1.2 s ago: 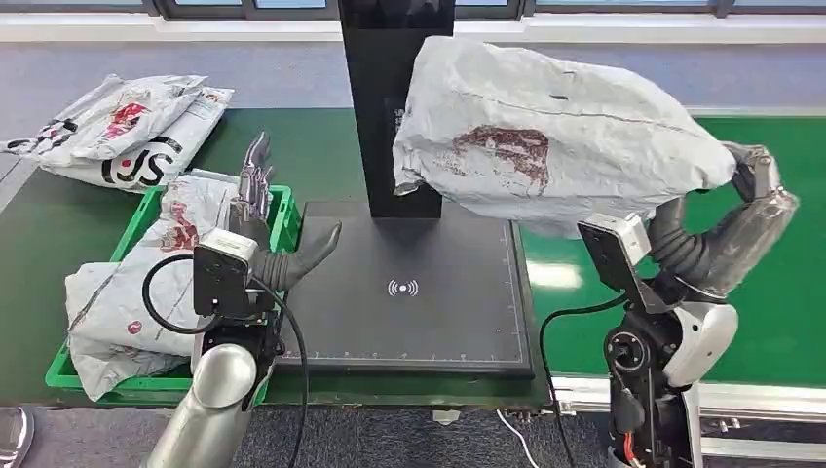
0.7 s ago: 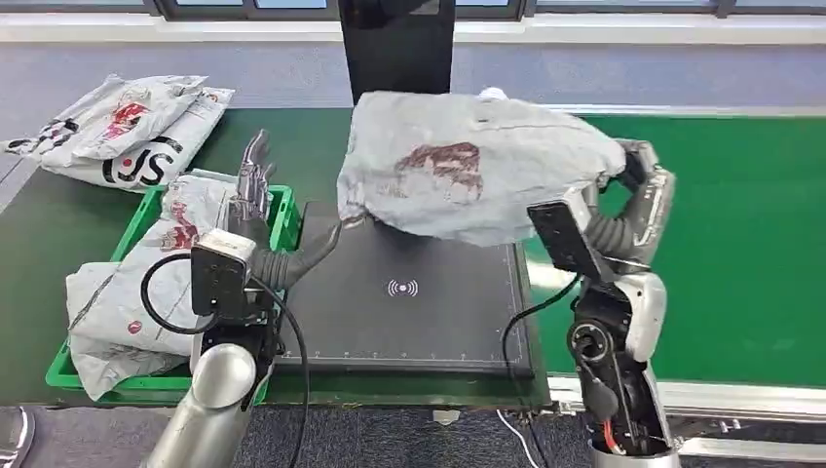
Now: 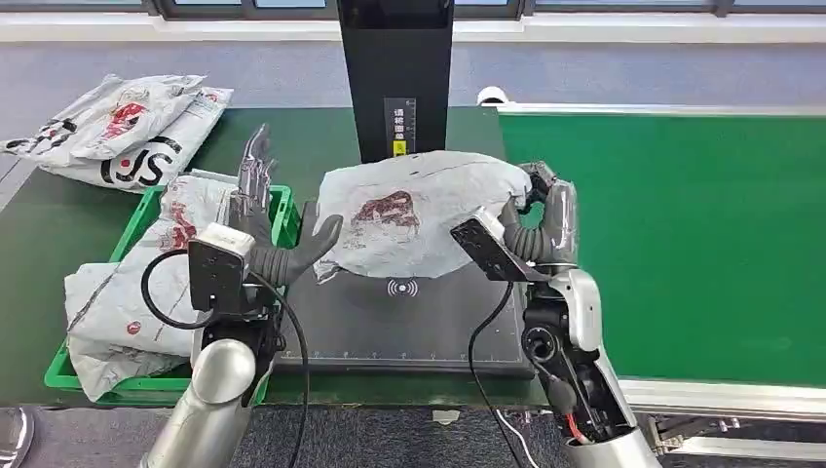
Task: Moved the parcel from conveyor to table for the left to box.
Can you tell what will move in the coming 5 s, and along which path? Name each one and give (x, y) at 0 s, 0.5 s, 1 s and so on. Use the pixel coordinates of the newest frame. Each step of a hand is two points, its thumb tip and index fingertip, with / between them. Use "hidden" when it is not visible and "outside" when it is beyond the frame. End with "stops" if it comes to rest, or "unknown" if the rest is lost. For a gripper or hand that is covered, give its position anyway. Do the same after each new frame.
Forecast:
white plastic parcel with red print: (419, 213) (410, 231) (395, 270) (396, 276) (396, 278) (396, 278) (396, 278) (393, 277) (379, 273) (361, 282) (360, 249)
left robot hand: (339, 217)/(266, 125) (341, 215)/(268, 124) (337, 217)/(263, 127) (332, 224)/(260, 131) (362, 249)/(308, 161) (404, 278)/(368, 196) (434, 299)/(409, 222) (446, 310)/(424, 245) (435, 296)/(412, 264) (408, 284)/(392, 262) (392, 237)/(369, 217)
right robot hand: (511, 200)/(523, 167) (494, 211)/(507, 178) (483, 242)/(515, 176) (496, 227)/(548, 148) (541, 205)/(653, 126) (572, 194)/(721, 119) (577, 193)/(733, 117) (578, 181)/(733, 106) (568, 175)/(721, 98) stops

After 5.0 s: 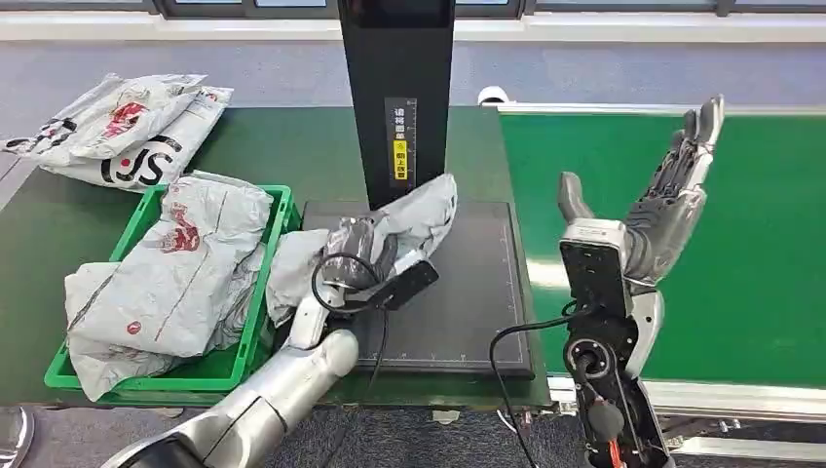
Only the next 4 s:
white plastic parcel with red print: (360, 249) (292, 107) (129, 87) (70, 158) (93, 221) (107, 260) (112, 270) stops
left robot hand: (392, 237)/(369, 217) (298, 114)/(243, 101) (155, 59)/(97, 31) (90, 138)/(52, 119) (129, 185)/(99, 167) (172, 223)/(129, 180) (213, 226)/(153, 159) (251, 209)/(180, 132) (274, 199)/(196, 115)
right robot hand: (568, 173)/(719, 96) (581, 186)/(736, 111) (589, 194)/(747, 123) (598, 199)/(761, 132) (602, 206)/(770, 139) (604, 202)/(775, 134) (603, 198)/(774, 129) stops

